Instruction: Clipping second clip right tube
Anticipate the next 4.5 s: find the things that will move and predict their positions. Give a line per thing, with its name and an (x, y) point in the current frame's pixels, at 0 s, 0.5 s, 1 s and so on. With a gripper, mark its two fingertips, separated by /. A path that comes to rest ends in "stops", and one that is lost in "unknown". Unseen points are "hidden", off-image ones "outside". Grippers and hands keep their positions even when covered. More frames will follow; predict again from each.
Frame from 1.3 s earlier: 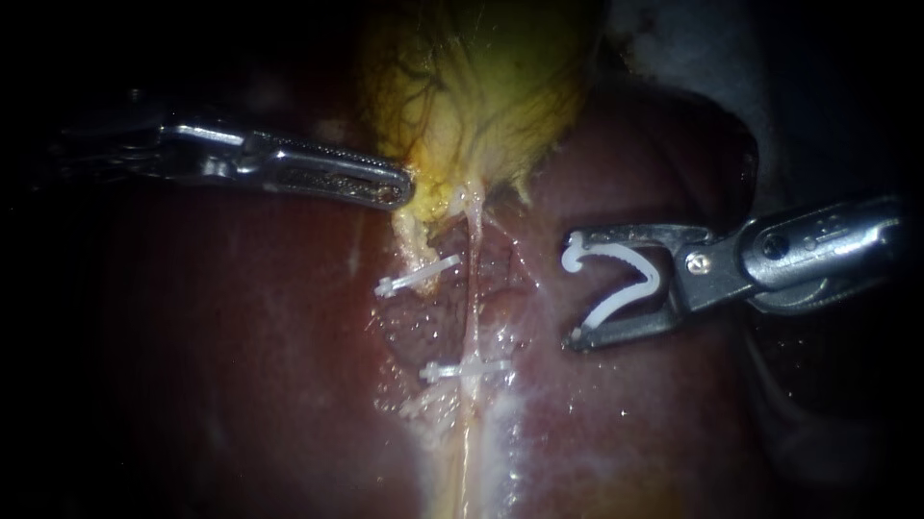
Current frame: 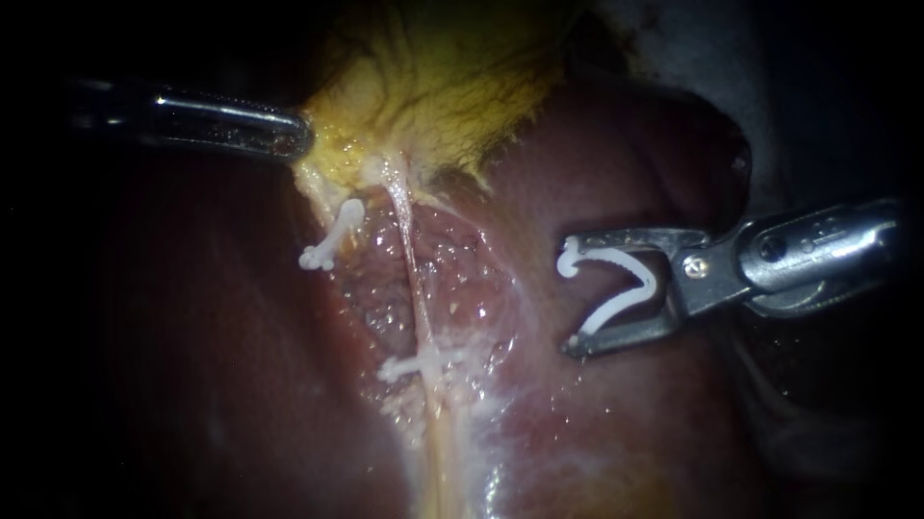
white surgical clip: (608, 290) (554, 303) (499, 313) (469, 314) (451, 324) (435, 335) (418, 347) (412, 351) stops
right gripper: (562, 244)/(562, 350) (507, 265)/(511, 368) (456, 282)/(456, 377) (431, 287)/(425, 373) (410, 301)/(412, 379) (388, 318)/(402, 388) (367, 335)/(392, 397) (359, 350)/(380, 396) (355, 364)/(368, 393) (352, 372)/(361, 391)

